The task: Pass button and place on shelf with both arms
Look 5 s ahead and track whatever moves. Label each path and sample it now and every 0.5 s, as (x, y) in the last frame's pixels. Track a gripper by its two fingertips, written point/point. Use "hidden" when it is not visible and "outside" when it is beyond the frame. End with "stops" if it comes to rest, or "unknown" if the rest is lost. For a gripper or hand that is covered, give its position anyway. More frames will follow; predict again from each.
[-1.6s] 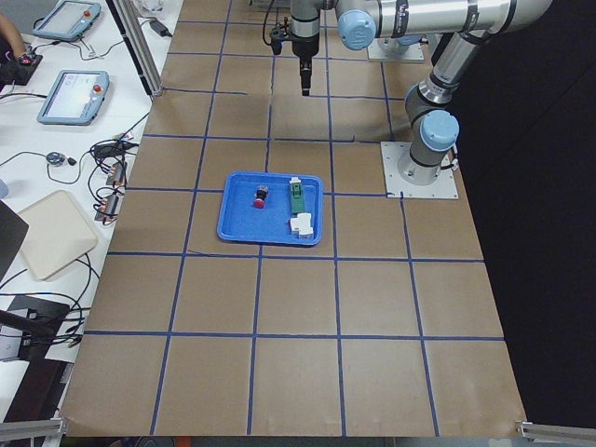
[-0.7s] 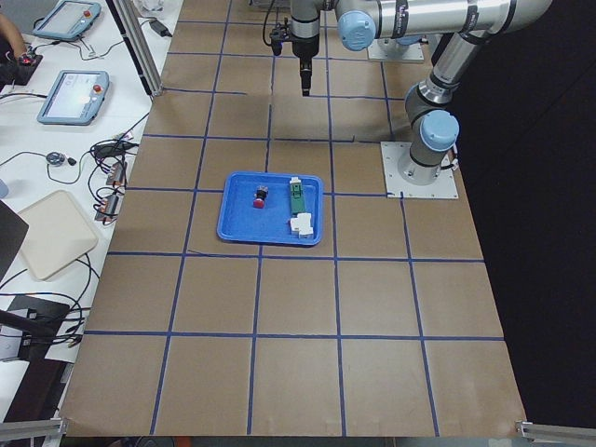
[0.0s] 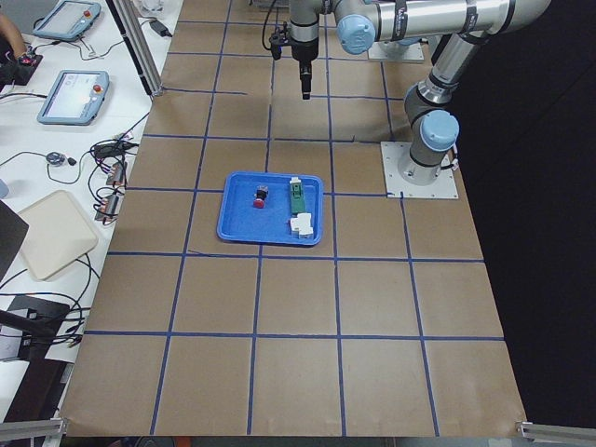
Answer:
robot's left gripper: (306, 100)/(305, 81) (302, 104)/(300, 85) (300, 109)/(297, 90) (298, 143)/(286, 123) (286, 176)/(266, 159) (270, 194)/(245, 181) (265, 199)/(239, 191) (267, 200)/(241, 196) (270, 202)/(245, 199) (272, 202)/(248, 200) (272, 201)/(252, 200)

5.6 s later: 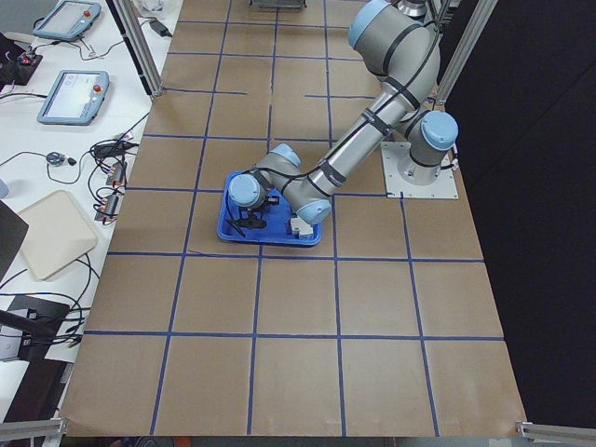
robot's left gripper: (270, 202)/(255, 201) (269, 203)/(255, 202) (270, 201)/(259, 201) (267, 191)/(256, 190) (254, 139)/(242, 139) (261, 79)/(250, 80) (274, 40)/(263, 41) (285, 26)/(274, 27) (291, 17)/(281, 19) (294, 13)/(284, 15) (295, 11)/(285, 13)

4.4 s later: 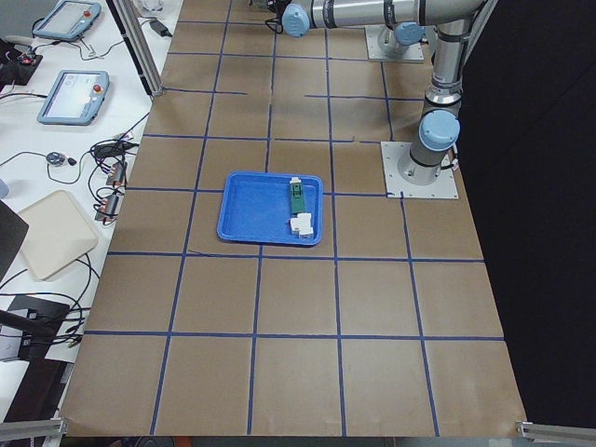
robot's left gripper: (294, 13)/(284, 15) (295, 12)/(285, 14) (294, 10)/(284, 12) (294, 9)/(284, 11) (294, 9)/(284, 10) (294, 8)/(284, 10) (297, 5)/(282, 8) (292, 13)/(272, 15) (271, 59)/(250, 55) (278, 105)/(257, 93) (282, 100)/(267, 83)
robot's right gripper: outside outside outside (303, 1)/(280, 1) (295, 2)/(281, 1) (292, 2)/(282, 1) (292, 2)/(282, 1) outside outside outside outside

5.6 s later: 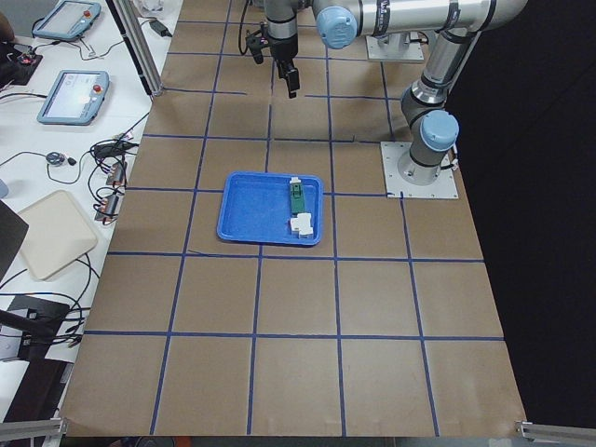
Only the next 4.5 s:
robot's left gripper: (294, 97)/(286, 79) (297, 86)/(296, 67) (301, 85)/(301, 66) stops

